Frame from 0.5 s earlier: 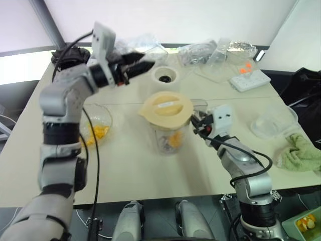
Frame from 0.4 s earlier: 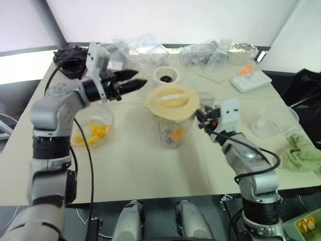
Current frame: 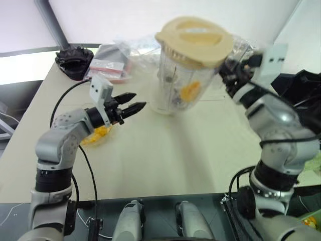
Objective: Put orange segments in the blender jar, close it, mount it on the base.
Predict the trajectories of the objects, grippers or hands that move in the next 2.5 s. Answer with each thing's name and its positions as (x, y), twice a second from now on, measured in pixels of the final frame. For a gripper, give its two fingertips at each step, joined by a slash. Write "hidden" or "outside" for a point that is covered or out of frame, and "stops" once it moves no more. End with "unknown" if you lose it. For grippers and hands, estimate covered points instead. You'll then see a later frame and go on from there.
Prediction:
clear blender jar with beige lid: (192, 64) (183, 33) (171, 37) (166, 40) (166, 44) (167, 47)
left gripper: (146, 103)/(136, 94) (148, 112)/(137, 104) (143, 117)/(131, 109) (141, 119)/(128, 111) stops
right gripper: (222, 64)/(230, 60) (207, 29)/(213, 27) (195, 32)/(200, 30) (189, 36)/(195, 34) (189, 42)/(194, 40) (189, 46)/(195, 44)

